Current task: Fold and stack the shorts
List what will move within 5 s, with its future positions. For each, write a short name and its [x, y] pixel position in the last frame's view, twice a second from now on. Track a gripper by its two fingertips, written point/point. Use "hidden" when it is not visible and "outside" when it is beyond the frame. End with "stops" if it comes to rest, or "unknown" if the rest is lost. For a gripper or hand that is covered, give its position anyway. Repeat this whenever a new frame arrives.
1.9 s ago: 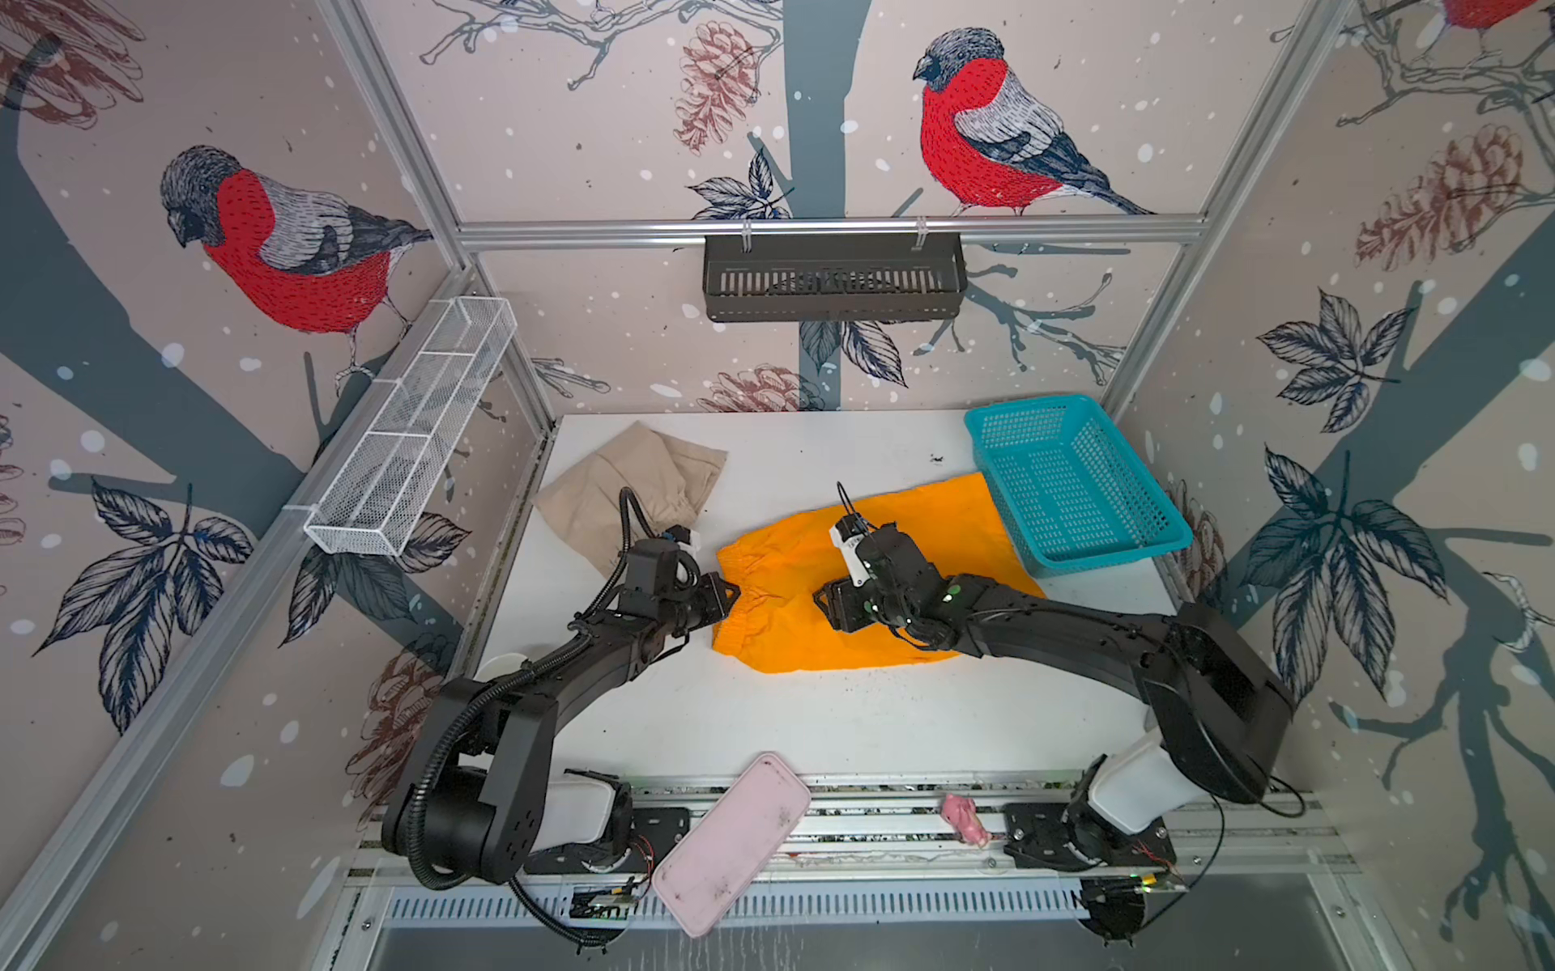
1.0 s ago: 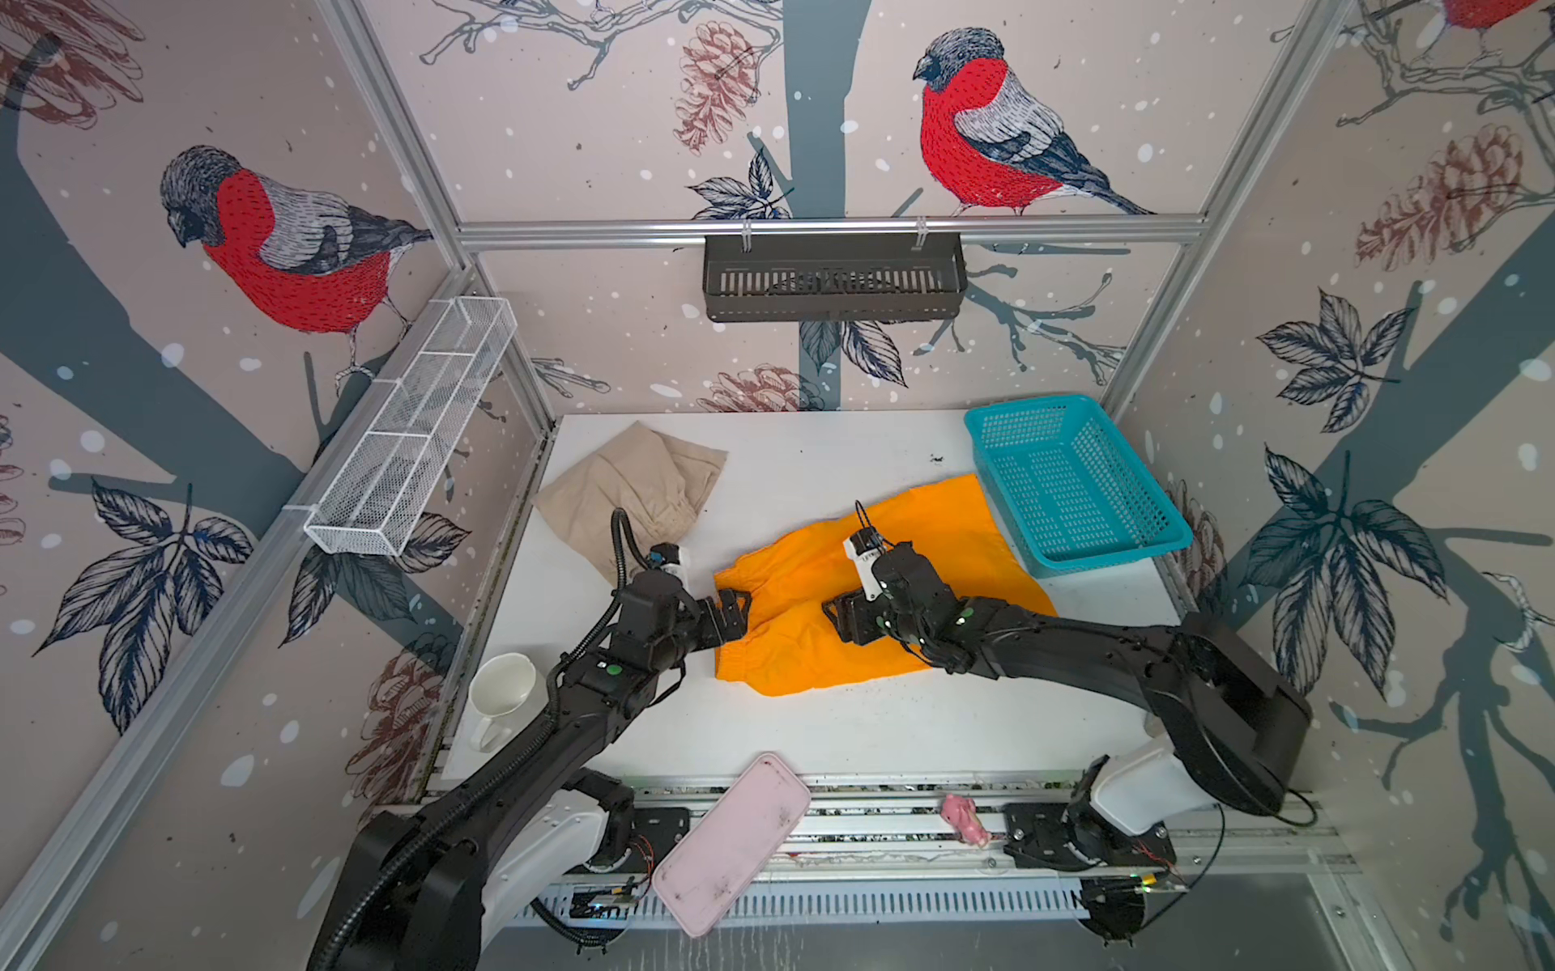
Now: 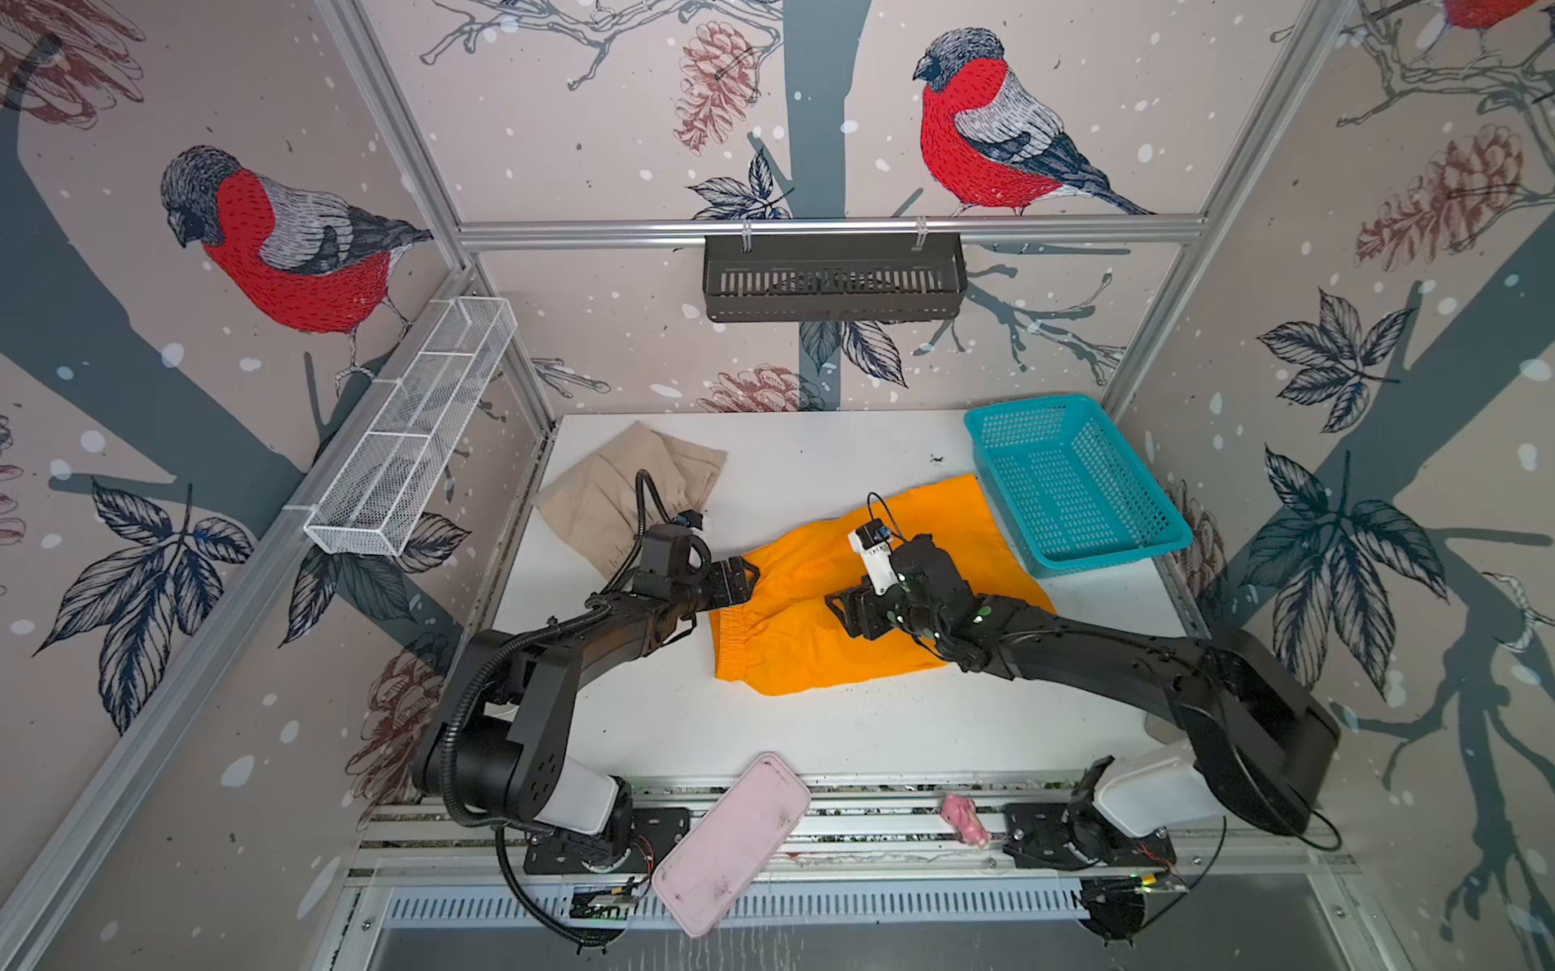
robot's left gripper: [719, 581]/[758, 573] [745, 569]/[747, 568] [749, 622]/[751, 621] [755, 591]/[757, 590] [750, 561]/[752, 561] [741, 565]/[746, 564] [734, 580]/[739, 579] [728, 573]/[734, 572] [725, 583]/[730, 581] [723, 591]/[732, 588] [682, 551]/[734, 537]
robot's right gripper: [825, 599]/[857, 583] [863, 579]/[892, 570] [872, 577]/[904, 571] [847, 601]/[882, 584] [798, 700]/[809, 682] [763, 652]/[772, 640] [754, 679]/[769, 651] [722, 699]/[723, 694] [698, 650]/[701, 645] [720, 663]/[740, 624] [841, 596]/[872, 578]

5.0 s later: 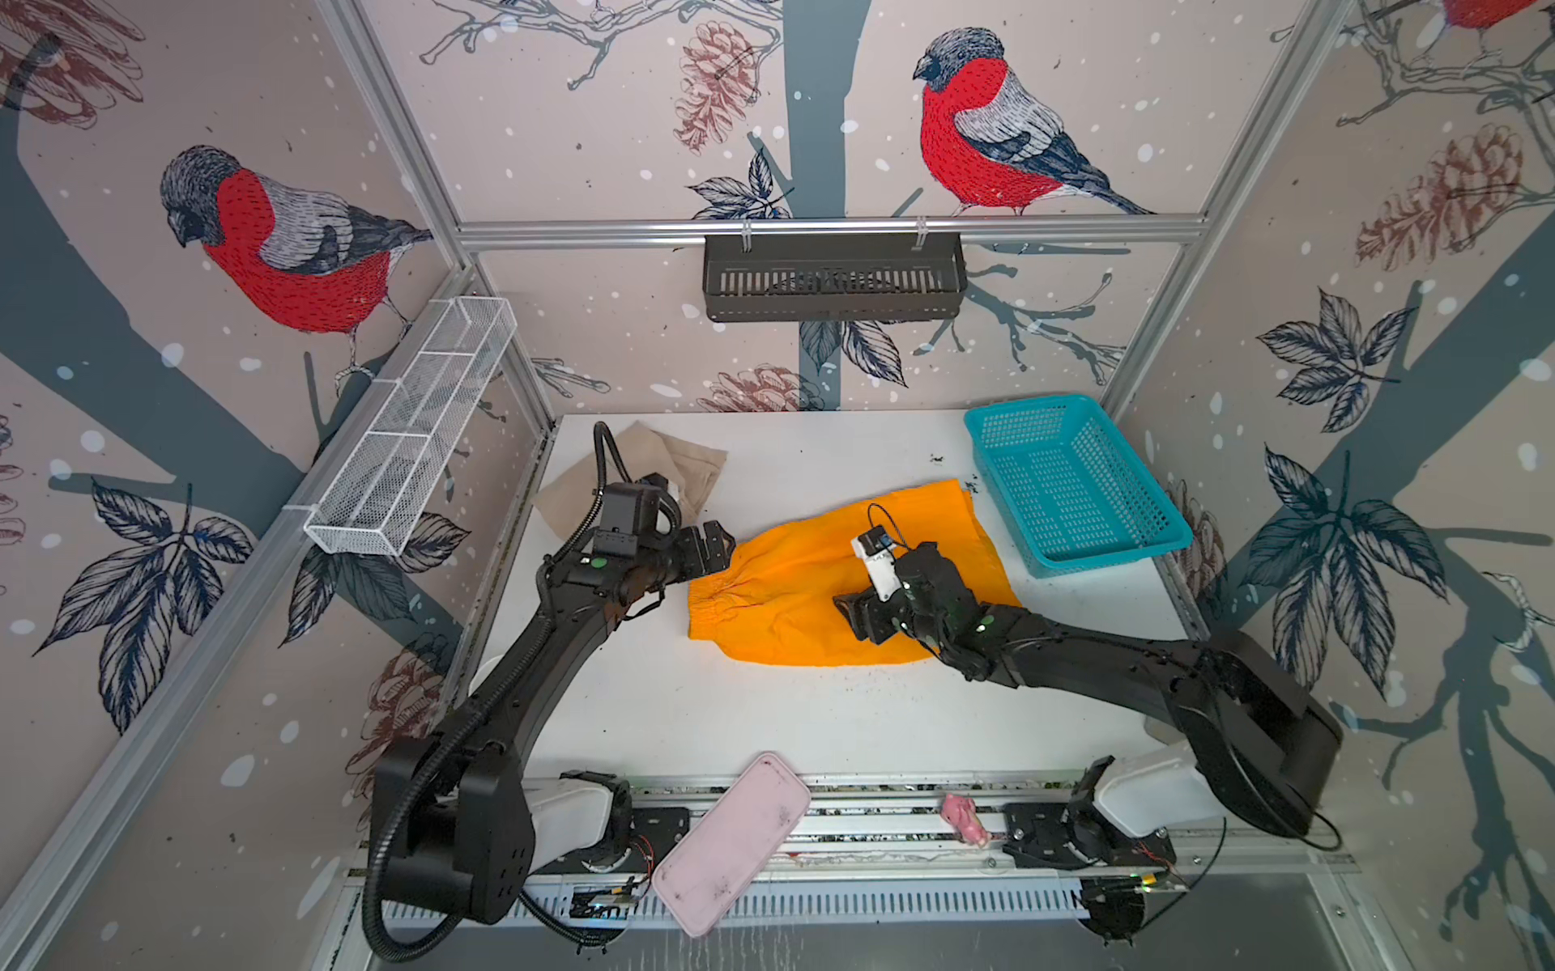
orange shorts: [858, 578] [858, 581] [864, 583] [868, 581] [869, 577] [870, 574] [876, 573] [884, 573] [882, 573] [866, 575] [787, 589]
robot's left gripper: [682, 559]/[733, 544] [744, 579]/[787, 568] [714, 632]/[762, 618] [725, 553]/[773, 546] [611, 518]/[666, 495] [584, 538]/[639, 511] [586, 545]/[640, 518] [630, 586]/[674, 557] [690, 612]/[719, 580] [707, 596]/[723, 580] [660, 560]/[664, 557]
robot's right gripper: [833, 600]/[864, 580] [918, 590]/[941, 590] [951, 603]/[967, 608] [927, 564]/[958, 567] [770, 633]/[803, 591] [709, 681]/[725, 621] [720, 643]/[727, 615] [748, 623]/[749, 621] [742, 619]/[743, 617] [721, 627]/[722, 625] [766, 596]/[791, 563]

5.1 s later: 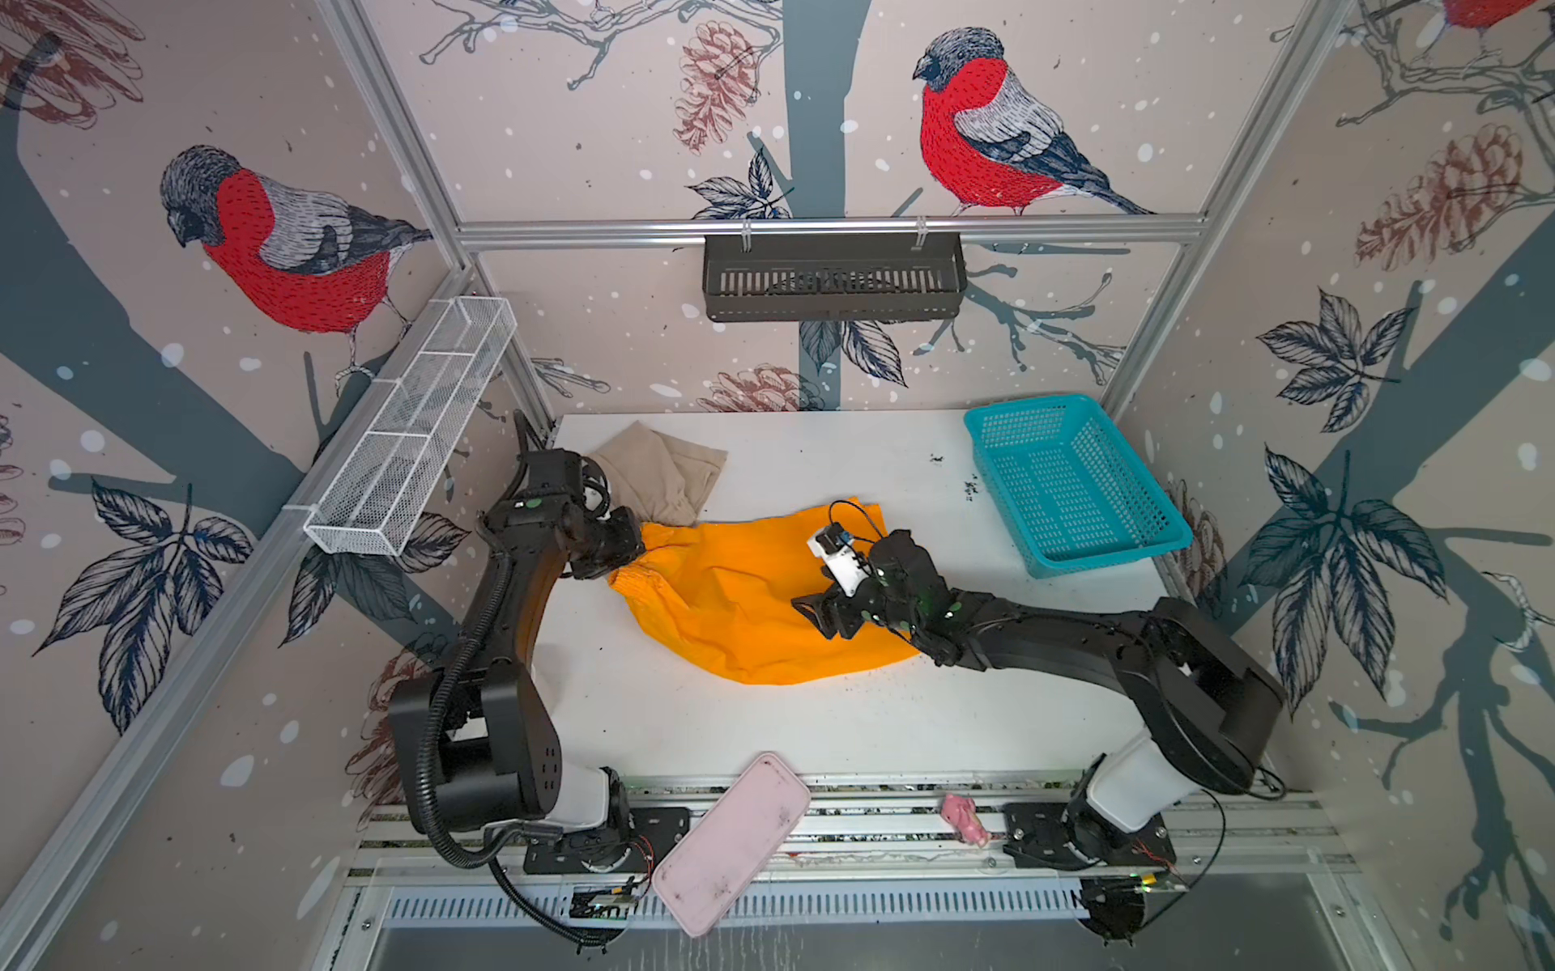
robot's left gripper: [641, 551]/[645, 548] [668, 511]/[673, 510] [632, 501]/[637, 500] [669, 491]/[674, 490] [759, 513]/[764, 513] [816, 562]/[824, 563] [794, 509]/[850, 516] [677, 512]/[736, 506] [661, 521]/[719, 511] [595, 500]/[651, 481] [616, 523]/[666, 508]
robot's right gripper: [793, 602]/[819, 573] [796, 653]/[803, 644] [691, 664]/[692, 663] [781, 620]/[797, 603] [823, 646]/[833, 639] [821, 646]/[840, 632] [864, 617]/[890, 604] [814, 594]/[823, 588] [846, 642]/[859, 634] [817, 610]/[844, 591] [814, 625]/[843, 609]

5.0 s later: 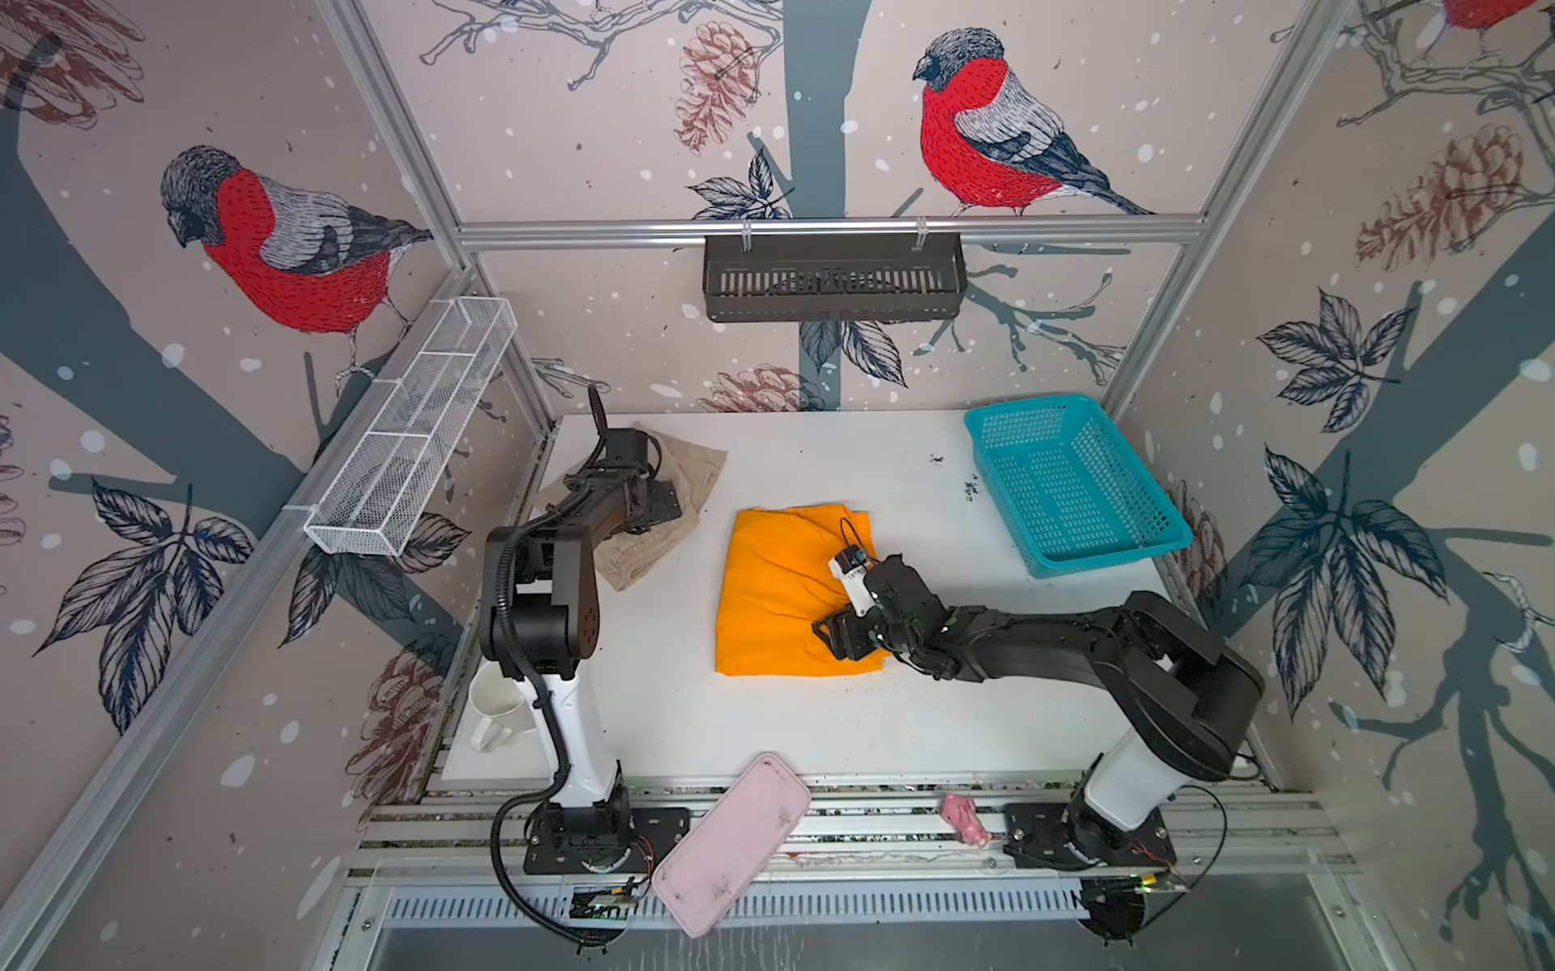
orange shorts: [797, 592] [836, 580] [846, 580] [853, 580] [853, 580] [853, 580] [845, 563] [768, 519] [700, 524] [680, 536] [676, 538]
beige folded shorts: [632, 500] [661, 510] [696, 537] stops
robot's left gripper: [616, 523]/[666, 508] [664, 550]/[706, 526] [725, 546]/[764, 517] [764, 565]/[811, 551] [774, 590]/[821, 582] [810, 581]/[821, 580] [828, 539]/[830, 539] [734, 490]/[737, 491] [653, 509]/[656, 509] [596, 517]/[651, 507] [573, 491]/[632, 473]
robot's right gripper: [814, 625]/[843, 609] [853, 600]/[885, 590] [901, 570]/[939, 563] [914, 577]/[955, 576] [899, 579]/[935, 575] [904, 585]/[909, 584] [888, 577]/[890, 576] [815, 530]/[817, 529] [753, 519]/[755, 518] [740, 545]/[760, 534] [709, 514]/[734, 490]

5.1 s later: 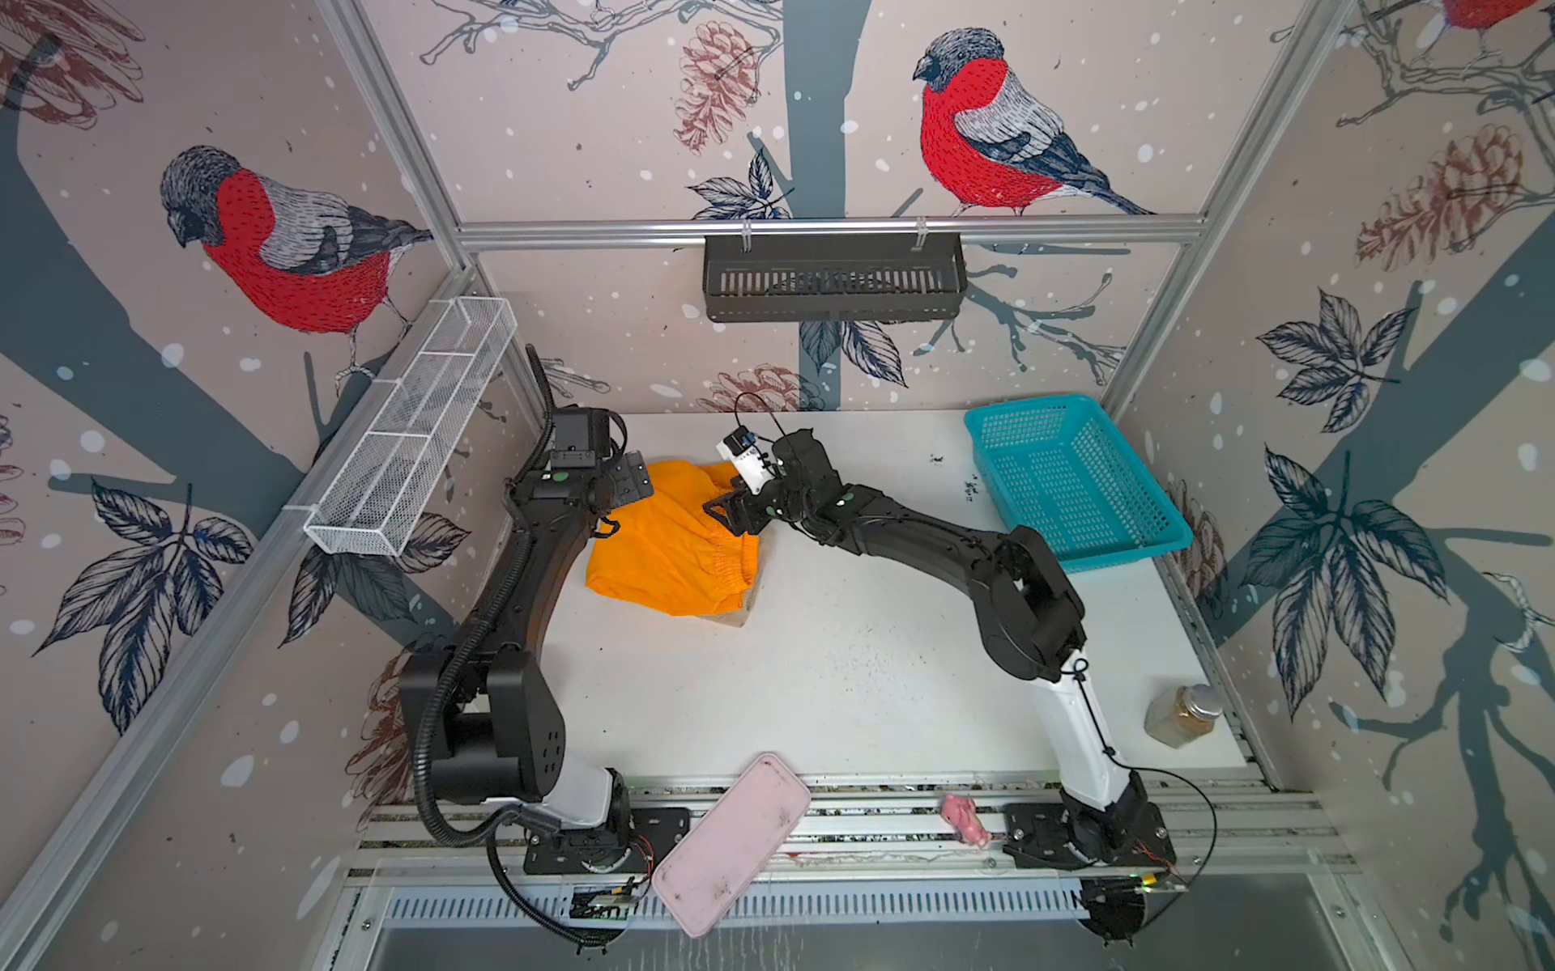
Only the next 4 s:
orange shorts: [675, 539] [675, 539] [675, 539] [673, 534] [627, 507] [581, 481] stops
beige folded shorts: [685, 541] [685, 541] [685, 541] [680, 539] [639, 512] [598, 485] hidden hidden hidden
robot's left gripper: [574, 495]/[633, 476] [624, 530]/[677, 508] [701, 553]/[756, 547] [703, 578]/[756, 580] [630, 526]/[681, 524] [605, 493]/[659, 488] [572, 545]/[633, 528] [582, 570]/[641, 556] [585, 557]/[643, 544]
robot's right gripper: [706, 509]/[730, 486] [708, 525]/[729, 507] [808, 470]/[838, 455] [881, 523]/[914, 513] [889, 533]/[924, 525] [952, 506]/[995, 506] [1046, 525]/[1104, 543] [1019, 542]/[1080, 546] [1025, 531]/[1085, 537]

